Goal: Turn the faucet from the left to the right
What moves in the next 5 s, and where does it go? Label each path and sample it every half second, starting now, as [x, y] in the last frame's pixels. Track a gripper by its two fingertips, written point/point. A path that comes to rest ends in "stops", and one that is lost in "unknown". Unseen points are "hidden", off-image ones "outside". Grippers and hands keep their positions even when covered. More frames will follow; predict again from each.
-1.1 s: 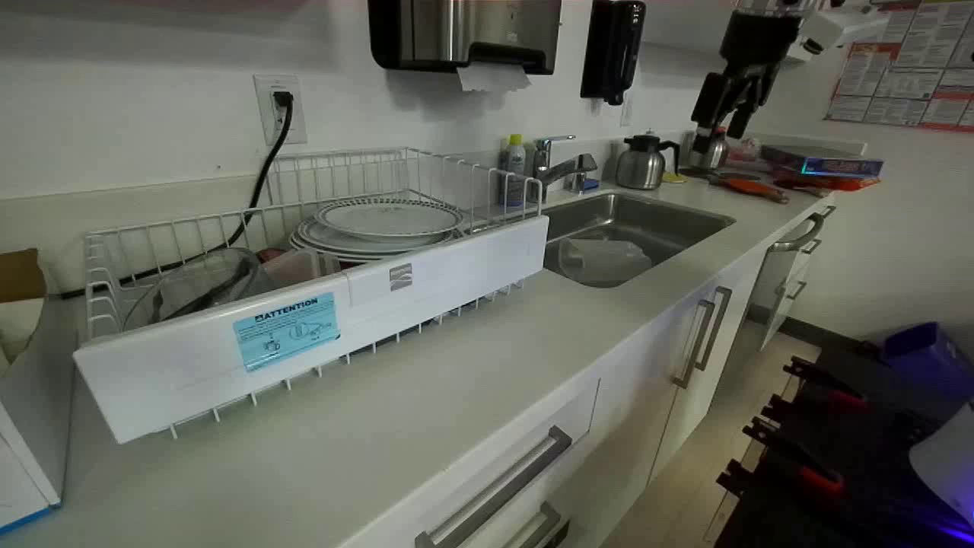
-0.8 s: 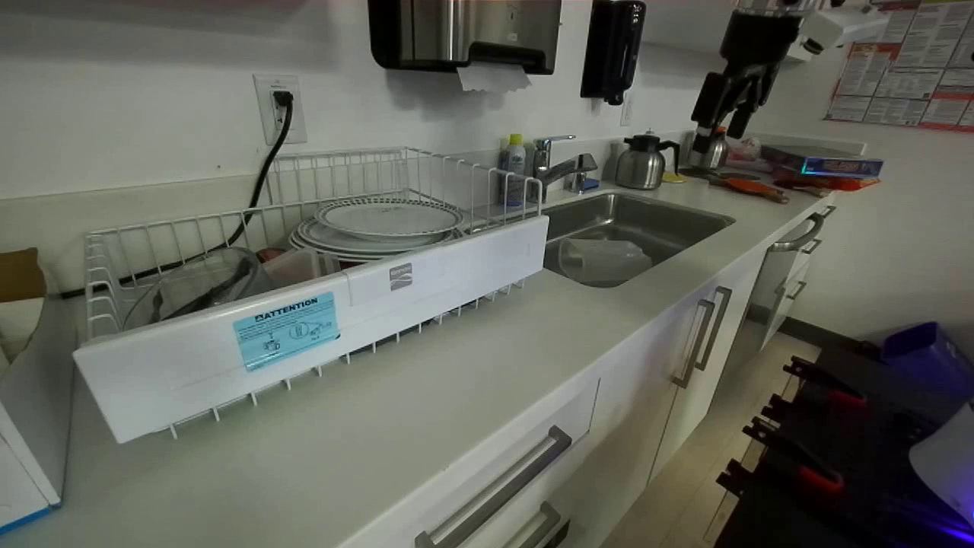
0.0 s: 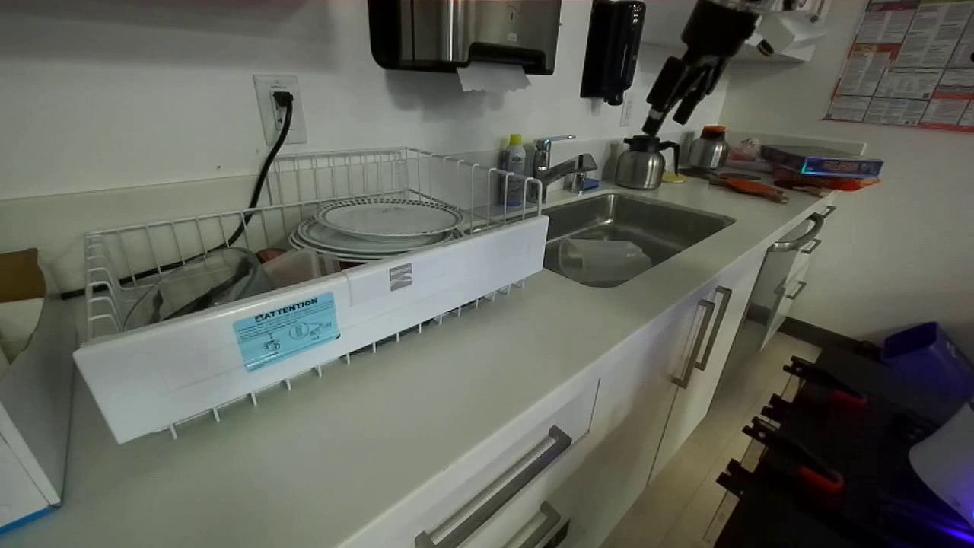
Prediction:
gripper: [675, 120]/[648, 131] [626, 136]/[600, 147] [609, 135]/[580, 141] [573, 132]/[544, 136] [572, 142]/[544, 148] [564, 153]/[537, 155] [554, 164]/[541, 165] [542, 158]/[542, 158] [557, 157]/[557, 157] [568, 161]/[568, 161] [584, 164]/[584, 164]

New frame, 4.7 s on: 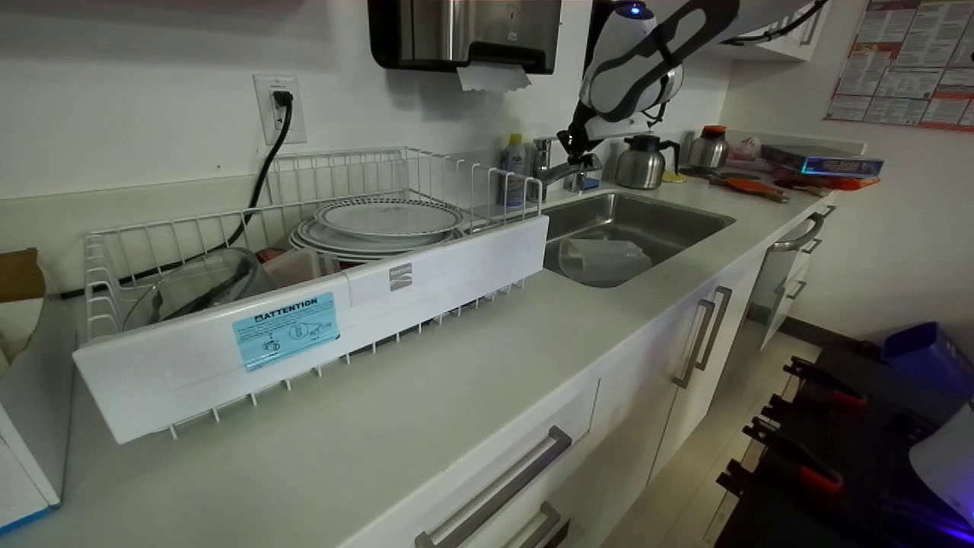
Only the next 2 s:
gripper: [572, 161]/[572, 161] [590, 168]/[590, 168] [607, 164]/[607, 164] [621, 157]/[621, 157] [615, 153]/[615, 153]

